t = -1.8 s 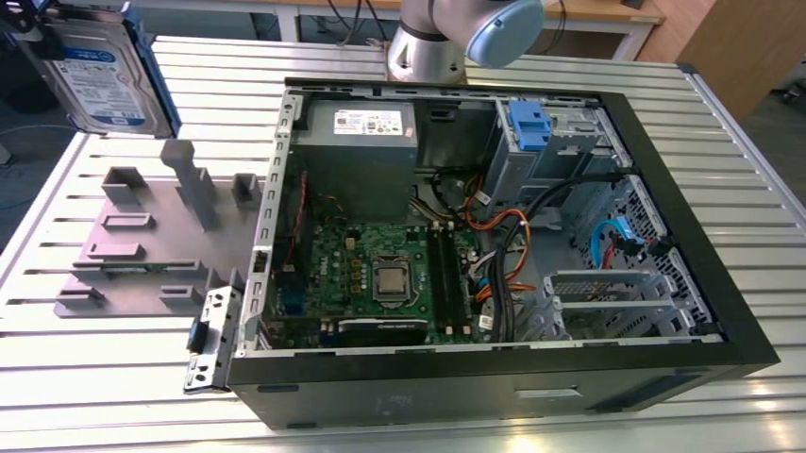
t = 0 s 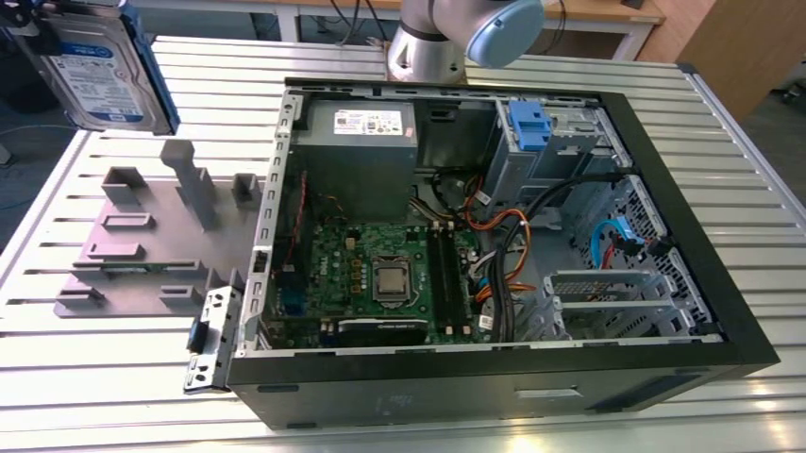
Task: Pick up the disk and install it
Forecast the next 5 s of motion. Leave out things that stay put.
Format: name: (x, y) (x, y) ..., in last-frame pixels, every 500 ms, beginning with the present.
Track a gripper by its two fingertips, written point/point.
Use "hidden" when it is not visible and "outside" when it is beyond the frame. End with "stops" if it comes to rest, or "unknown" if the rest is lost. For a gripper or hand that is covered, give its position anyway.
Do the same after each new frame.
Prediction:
gripper: (69, 50)/(57, 67) (68, 48)/(57, 66) (68, 47)/(56, 65) (66, 44)/(54, 62) (65, 42)/(53, 60) (64, 41)/(52, 58) (64, 40)/(51, 57) stops

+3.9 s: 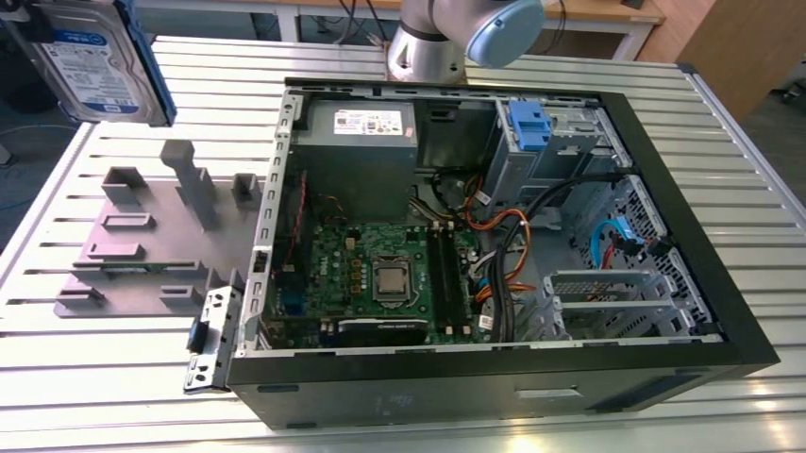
gripper: (62, 37)/(50, 55) (61, 36)/(49, 53) (61, 34)/(48, 52) (60, 33)/(48, 51) (59, 33)/(47, 50) (58, 31)/(46, 48) (57, 29)/(45, 46) (56, 27)/(44, 45) stops

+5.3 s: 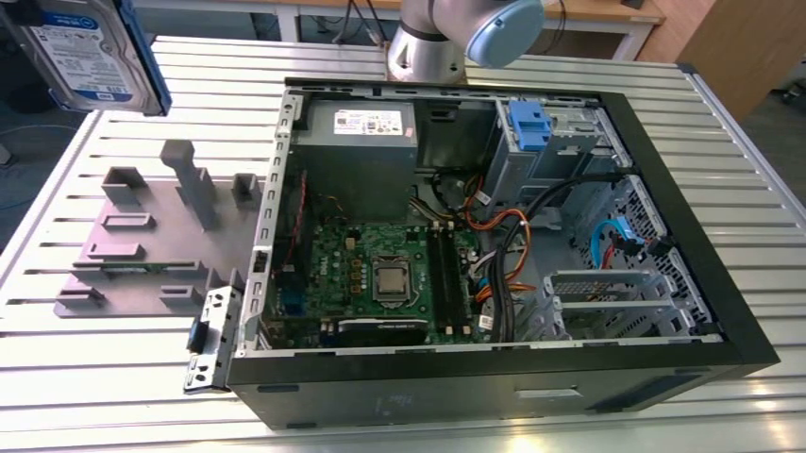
hard disk in blue caddy: (87, 49) (86, 48) (85, 47) (84, 45) (83, 43) (82, 42) (81, 39) (80, 37) (79, 34) (78, 32) (76, 29)
gripper: (53, 21)/(40, 39) (51, 19)/(38, 36) (50, 17)/(37, 34) (49, 15)/(35, 32) (47, 13)/(34, 30) (46, 10)/(33, 28) (44, 8)/(31, 25) (42, 4)/(28, 22) (41, 1)/(26, 18) outside/(24, 15) outside/(22, 11)

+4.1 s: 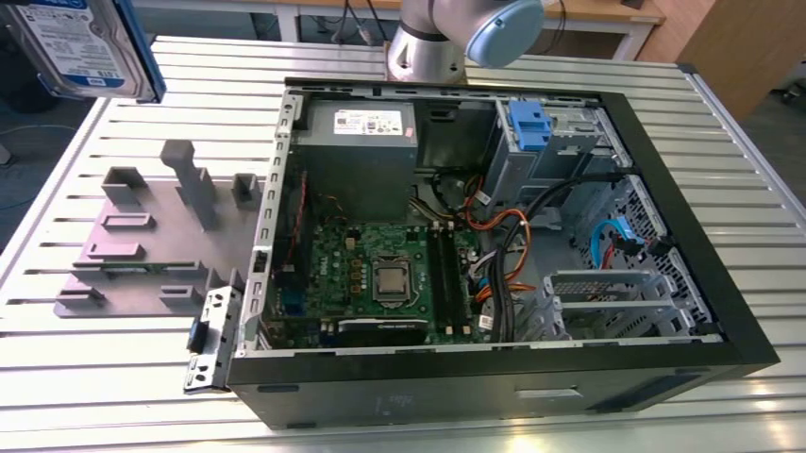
hard disk in blue caddy: (79, 34) (78, 31) (76, 28) (74, 25) (72, 22) (71, 20) (70, 17) stops
gripper: (40, 0)/(26, 18) outside/(24, 14) outside/(21, 10) outside/(18, 6) outside/(15, 1) outside outside outside outside outside outside

